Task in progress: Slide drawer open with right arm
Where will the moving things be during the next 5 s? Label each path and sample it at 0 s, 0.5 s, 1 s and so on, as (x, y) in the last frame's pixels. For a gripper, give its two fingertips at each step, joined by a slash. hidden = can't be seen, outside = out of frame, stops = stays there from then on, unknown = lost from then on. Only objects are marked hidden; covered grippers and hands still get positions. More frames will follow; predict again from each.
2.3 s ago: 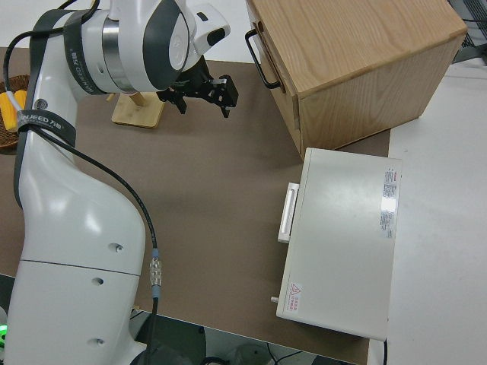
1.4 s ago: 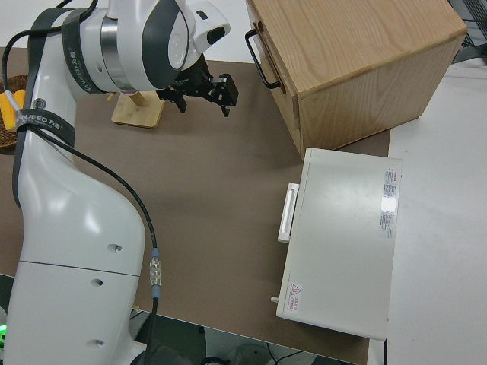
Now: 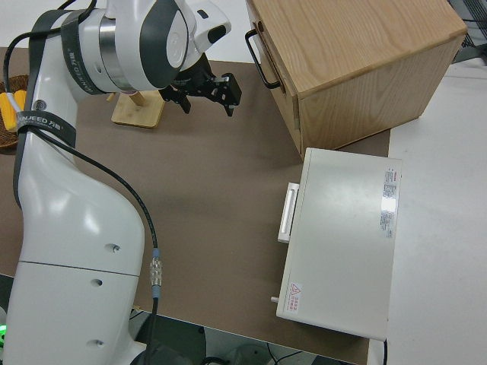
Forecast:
robot's right gripper: (231, 114)/(191, 111) (233, 105)/(195, 109) (235, 93)/(202, 105) (231, 72)/(208, 92) (221, 44)/(211, 71) (214, 39)/(212, 67) (209, 52)/(212, 78) (218, 45)/(227, 72) (248, 37)/(255, 63) (257, 37)/(262, 61) (263, 48)/(265, 53)

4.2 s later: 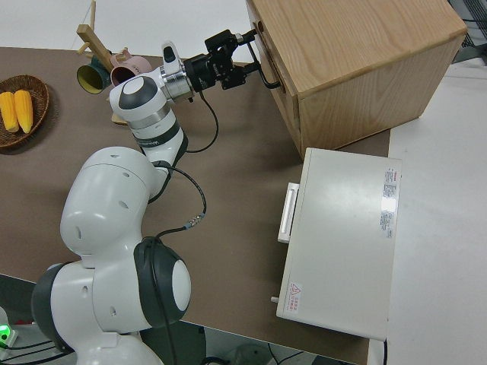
wooden drawer with black handle: (323, 44) (322, 44) (321, 45) (319, 45) (294, 55) (267, 65) (239, 76) (229, 80) stops
small green packet: hidden hidden hidden hidden (270, 83) (241, 94) (212, 104) (201, 108) stops
robot's right gripper: (255, 35)/(261, 62) (261, 40)/(264, 57) (264, 48)/(264, 53) (259, 49)/(260, 54) (233, 59)/(234, 64) (205, 70)/(207, 74) (173, 81)/(175, 85) (161, 86)/(163, 90) (157, 83)/(163, 92) (147, 81)/(159, 100) (138, 91)/(148, 110)

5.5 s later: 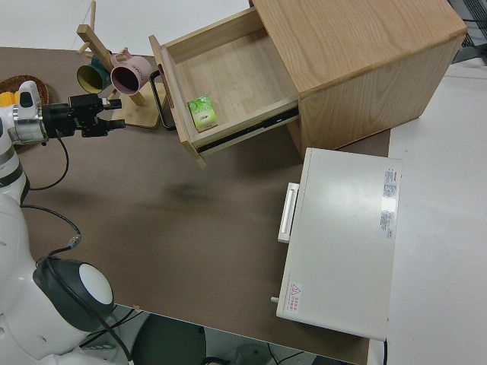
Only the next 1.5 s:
robot's right gripper: (118, 107)/(117, 124) (121, 108)/(107, 121) (142, 103)/(115, 111) (177, 100)/(139, 99)

